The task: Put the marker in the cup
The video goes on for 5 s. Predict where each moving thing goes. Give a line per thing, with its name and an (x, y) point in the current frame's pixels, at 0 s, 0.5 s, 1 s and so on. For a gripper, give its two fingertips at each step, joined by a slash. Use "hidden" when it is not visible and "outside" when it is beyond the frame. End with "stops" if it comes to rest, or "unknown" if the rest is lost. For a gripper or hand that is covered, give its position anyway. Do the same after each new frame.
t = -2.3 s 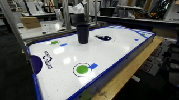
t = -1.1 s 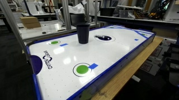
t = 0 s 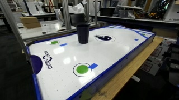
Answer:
black and white marker: (99, 37) (99, 37) (99, 37) (99, 37) (99, 37) (99, 37) (99, 37) (99, 37) (99, 37) (97, 32) (94, 21)
black robot gripper: outside outside outside (104, 22)/(110, 22) (100, 26)/(105, 25) (96, 29)/(101, 28) (94, 34)/(98, 32) (95, 37)/(99, 34) (95, 37)/(98, 35) (93, 32)/(95, 31) (89, 20)/(90, 19)

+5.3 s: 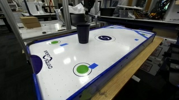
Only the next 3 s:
black and white marker: (92, 15) (87, 15) (82, 15) (78, 16) hidden hidden hidden
black robot gripper: (86, 14)/(88, 13) (80, 13)/(82, 11) (74, 11)/(76, 10) (70, 11)/(72, 10) (72, 17)/(75, 15) outside outside

